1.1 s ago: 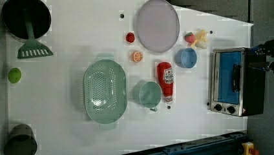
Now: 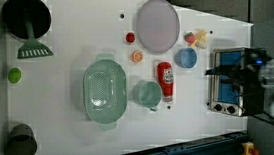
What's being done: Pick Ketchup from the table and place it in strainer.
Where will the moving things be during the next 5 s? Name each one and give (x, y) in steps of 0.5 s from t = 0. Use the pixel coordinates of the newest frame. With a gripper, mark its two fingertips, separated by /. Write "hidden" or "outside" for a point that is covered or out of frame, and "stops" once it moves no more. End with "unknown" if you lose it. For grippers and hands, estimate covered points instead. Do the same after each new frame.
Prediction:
red ketchup bottle: (166, 81) (166, 81) (166, 81) (166, 80) (167, 79) (183, 79) (202, 72) (172, 83) (135, 91) (109, 95) (100, 96)
black two-finger gripper: (205, 73)/(221, 81) (186, 75)/(200, 80) (168, 78)/(181, 80) (164, 80)/(175, 81) (166, 80)/(174, 82) (180, 80)/(189, 82) (199, 75)/(210, 79) (169, 86)/(180, 90) (131, 93)/(142, 97) (104, 94)/(115, 98) (99, 93)/(113, 96)

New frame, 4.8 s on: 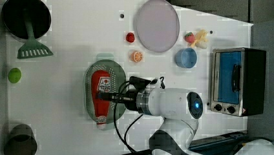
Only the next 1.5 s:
black two-finger gripper: (97, 95)/(109, 97) (103, 89)/(120, 93) (151, 70)/(170, 79) (220, 64)/(232, 82)

